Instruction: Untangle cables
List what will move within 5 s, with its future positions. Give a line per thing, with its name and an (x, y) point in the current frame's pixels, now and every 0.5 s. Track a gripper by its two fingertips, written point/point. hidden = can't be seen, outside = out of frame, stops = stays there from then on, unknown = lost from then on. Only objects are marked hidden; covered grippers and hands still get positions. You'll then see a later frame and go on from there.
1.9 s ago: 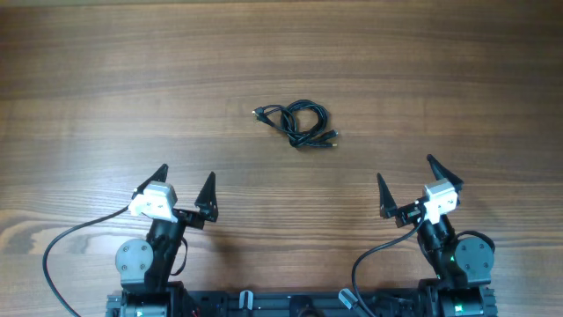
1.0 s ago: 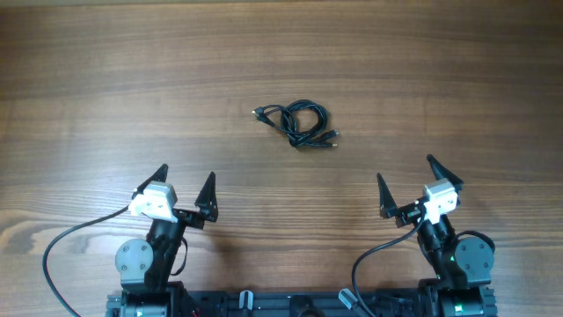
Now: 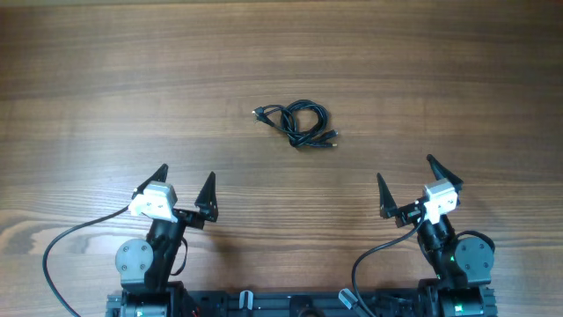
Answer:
tangled black cables: (300, 124) (300, 124) (300, 124) (300, 124) (300, 124) (300, 124) (300, 124) (300, 124) (301, 124) (291, 83) (299, 92)
robot's left gripper: (167, 165)/(211, 173) (167, 165)/(211, 173) (167, 165)/(211, 173) (162, 158)/(208, 165) (166, 90)/(213, 93) (275, 95)/(306, 110) (258, 115)/(278, 107) (279, 134)/(293, 125) (289, 128)/(290, 128) (275, 88)/(276, 88) (288, 104)/(289, 103)
robot's right gripper: (379, 174)/(426, 156) (379, 174)/(426, 156) (380, 174)/(428, 155) (381, 169)/(429, 149) (372, 134)/(417, 107) (362, 105)/(400, 101) (367, 106)/(405, 114) (372, 108)/(410, 118) (371, 109)/(409, 119) (321, 96)/(347, 108) (303, 95)/(320, 103)

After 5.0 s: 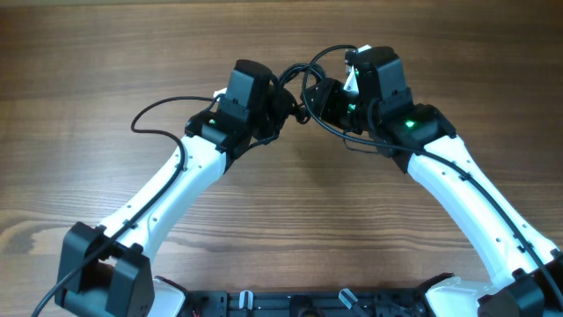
tangled black cables: (299, 92) (298, 98) (298, 99) (296, 95) (295, 93) (296, 100) (291, 100) (282, 118) (271, 122) (265, 123) (274, 132)
robot's left gripper: (288, 104)/(289, 103) (290, 107)/(290, 106) (281, 99)/(282, 98) (274, 86)/(274, 86) (277, 88)/(277, 87) (274, 89)/(274, 88) (264, 85)/(264, 84) (248, 103)/(248, 102) (230, 124)/(230, 123) stops
robot's right gripper: (303, 95)/(320, 103) (303, 101)/(317, 108) (311, 112)/(312, 112) (327, 126)/(328, 126) (305, 105)/(319, 106) (315, 120)/(316, 120) (344, 133)/(345, 133) (304, 117)/(332, 116) (309, 112)/(336, 115) (267, 135)/(289, 141) (295, 165)/(295, 165)

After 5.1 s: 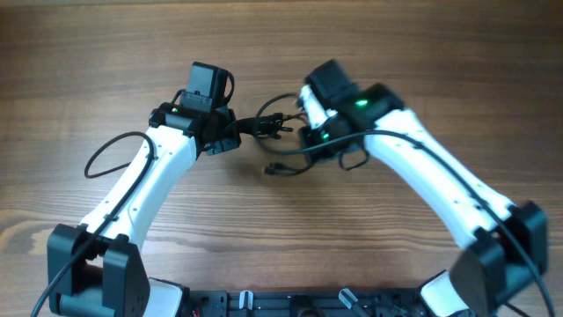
tangled black cables: (277, 134) (279, 116) (294, 118) (314, 125) (312, 130) (295, 134) (302, 137) stops
robot's left gripper: (230, 126)/(230, 126) (250, 86)/(250, 85) (280, 92)/(280, 92) (258, 132)/(283, 116) (217, 100)/(233, 82) (214, 88)/(238, 75) (305, 128)/(333, 129) (310, 157)/(310, 157) (269, 134)/(269, 134) (259, 126)/(260, 126) (319, 132)/(329, 133)
robot's right gripper: (309, 153)/(309, 153) (328, 124)/(328, 124) (327, 131)/(328, 131) (333, 114)/(334, 114) (279, 128)/(281, 128) (266, 128)/(293, 126) (409, 79)/(438, 93) (393, 75)/(423, 87) (351, 81)/(382, 86) (308, 117)/(325, 117) (389, 93)/(408, 102)

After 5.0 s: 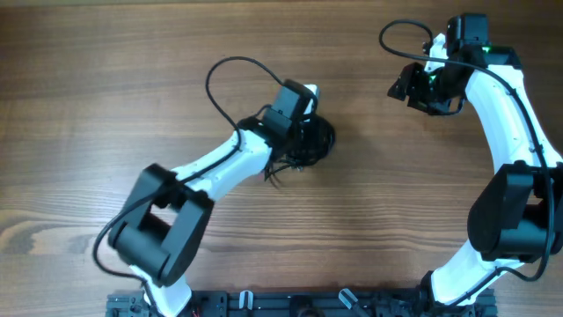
tangled black cables: (302, 137) (305, 130) (306, 117) (299, 120) (291, 120) (292, 116) (297, 110) (305, 117) (297, 131) (285, 126) (269, 137)
robot's left gripper: (316, 132)/(327, 133) (320, 135)/(327, 133) (342, 128)/(342, 128) (323, 101)/(323, 101) (308, 92)/(308, 92) (312, 93)/(313, 93) (318, 77)/(318, 77) (283, 88)/(283, 88) (266, 125)/(266, 125) (285, 92)/(285, 92) (264, 110)/(264, 110)
robot's right gripper: (389, 93)/(408, 102) (389, 94)/(408, 102) (371, 97)/(389, 104) (313, 95)/(327, 97) (312, 95)/(328, 100) (310, 95)/(319, 98) (331, 97)/(332, 97) (343, 108)/(344, 108) (345, 114)/(346, 114) (316, 105)/(331, 104) (279, 123)/(294, 126)

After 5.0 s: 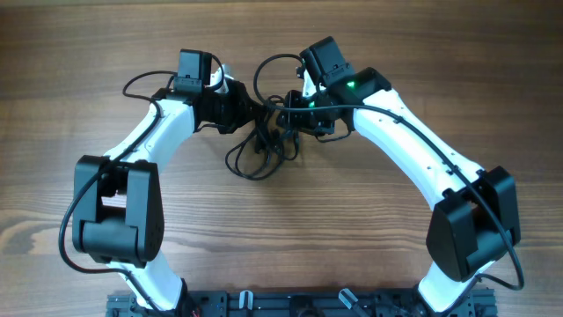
tangled black cables: (267, 138) (271, 125) (274, 126) (274, 126) (274, 127) (274, 126) (274, 123) (274, 120) (285, 117) (281, 126) (276, 122)
robot's left gripper: (264, 110)/(264, 110) (283, 90)/(283, 90) (283, 96)/(283, 96) (283, 96)/(283, 96) (283, 96)/(283, 96) (274, 112)/(274, 112) (256, 126)/(256, 126) (245, 135)/(245, 135) (243, 135)/(243, 135) (248, 137)/(248, 137) (242, 129)/(242, 129)
robot's right gripper: (278, 122)/(293, 126) (267, 120)/(278, 123) (273, 115)/(286, 117) (277, 110)/(291, 113) (272, 113)/(279, 114) (296, 119)/(296, 119) (339, 86)/(339, 86) (298, 69)/(298, 69) (376, 24)/(376, 26) (317, 96)/(332, 100) (298, 145)/(316, 134)

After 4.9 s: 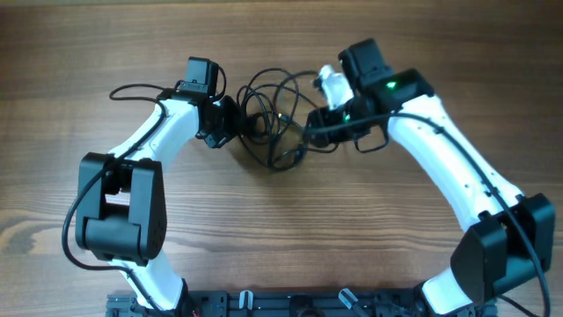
tangled black cables: (276, 122) (276, 122) (276, 122) (276, 122) (275, 122) (308, 114) (297, 126) (277, 138) stops
robot's left gripper: (242, 130)/(242, 130) (242, 130)/(242, 129) (242, 130)/(242, 129) (242, 130)/(242, 129) (242, 130)/(242, 129) (263, 114)/(263, 114) (247, 109)/(247, 109) (247, 120)/(256, 120) (213, 122)/(222, 117) (220, 134)/(226, 128) (234, 138)/(239, 134)
robot's right gripper: (305, 137)/(325, 132) (293, 158)/(301, 143) (276, 149)/(279, 146) (294, 163)/(299, 152) (279, 125)/(279, 125) (442, 46)/(443, 46) (409, 102)/(409, 102) (384, 100)/(400, 101) (321, 102)/(343, 97) (320, 104)/(343, 98) (322, 106)/(347, 100)

